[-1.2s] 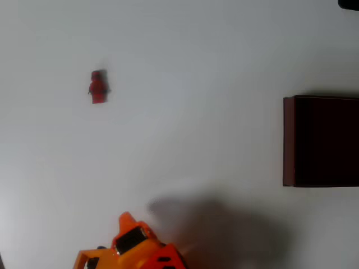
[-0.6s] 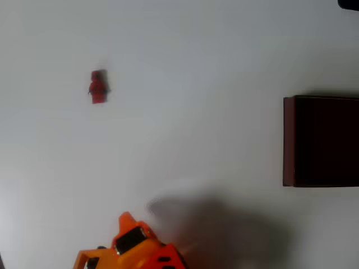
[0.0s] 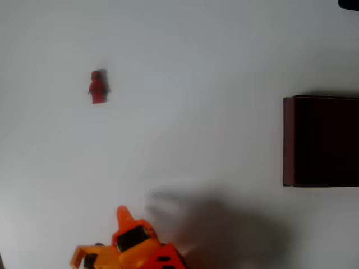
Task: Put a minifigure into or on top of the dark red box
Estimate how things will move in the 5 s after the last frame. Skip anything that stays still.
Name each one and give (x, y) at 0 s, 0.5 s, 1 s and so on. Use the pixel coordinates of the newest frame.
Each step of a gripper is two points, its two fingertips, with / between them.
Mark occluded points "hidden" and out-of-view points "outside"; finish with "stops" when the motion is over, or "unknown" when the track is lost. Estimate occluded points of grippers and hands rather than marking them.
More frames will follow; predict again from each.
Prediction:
gripper: (124, 214)/(121, 208) (120, 203)/(138, 192) (128, 210)/(150, 213) (107, 188)/(126, 192) (99, 164)/(118, 167) (88, 144)/(107, 147) (86, 115)/(105, 115) (84, 106)/(103, 104) (85, 102)/(104, 100) (86, 99)/(104, 97) (89, 98)/(102, 97)

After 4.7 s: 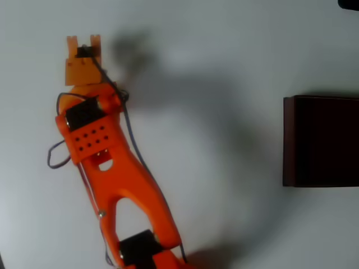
gripper: (89, 98)/(106, 96) (90, 99)/(100, 98) (88, 95)/(95, 94) (137, 96)/(143, 93) (244, 151)/(251, 148) (330, 152)/(338, 151) (353, 157)/outside (308, 150)/(326, 144) (199, 167)/(199, 167) (158, 200)/(158, 200) (151, 206)/(151, 206)

